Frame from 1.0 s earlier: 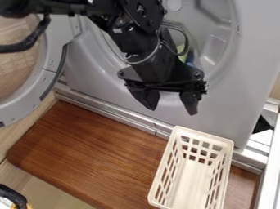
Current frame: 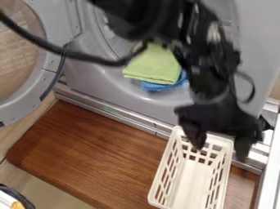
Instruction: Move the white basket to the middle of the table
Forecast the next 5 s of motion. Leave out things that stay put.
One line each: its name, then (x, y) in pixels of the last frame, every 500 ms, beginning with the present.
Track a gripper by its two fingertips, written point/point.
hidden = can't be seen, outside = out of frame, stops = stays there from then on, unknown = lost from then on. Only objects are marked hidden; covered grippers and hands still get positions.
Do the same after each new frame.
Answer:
white plastic basket: (192, 171) (192, 171) (192, 171) (192, 171) (193, 172) (195, 172) (201, 173) (174, 157) (129, 148) (94, 144) (95, 138)
black robot gripper: (199, 149)/(241, 161) (209, 171)/(250, 187) (210, 182)/(248, 201) (211, 188)/(240, 203) (215, 189)/(236, 200) (219, 187)/(233, 195) (222, 181)/(232, 186) (194, 159)/(206, 166) (146, 145)/(159, 153) (105, 140)/(116, 151) (103, 136)/(113, 146)

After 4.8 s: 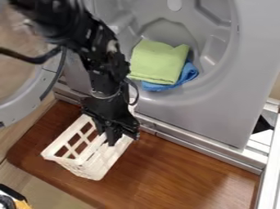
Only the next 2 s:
white plastic basket: (93, 139) (98, 137) (102, 137) (106, 139) (109, 140)
black robot gripper: (100, 135)/(111, 146) (106, 137)/(117, 146) (115, 135)/(129, 143) (129, 127)/(150, 137) (143, 119)/(171, 131)

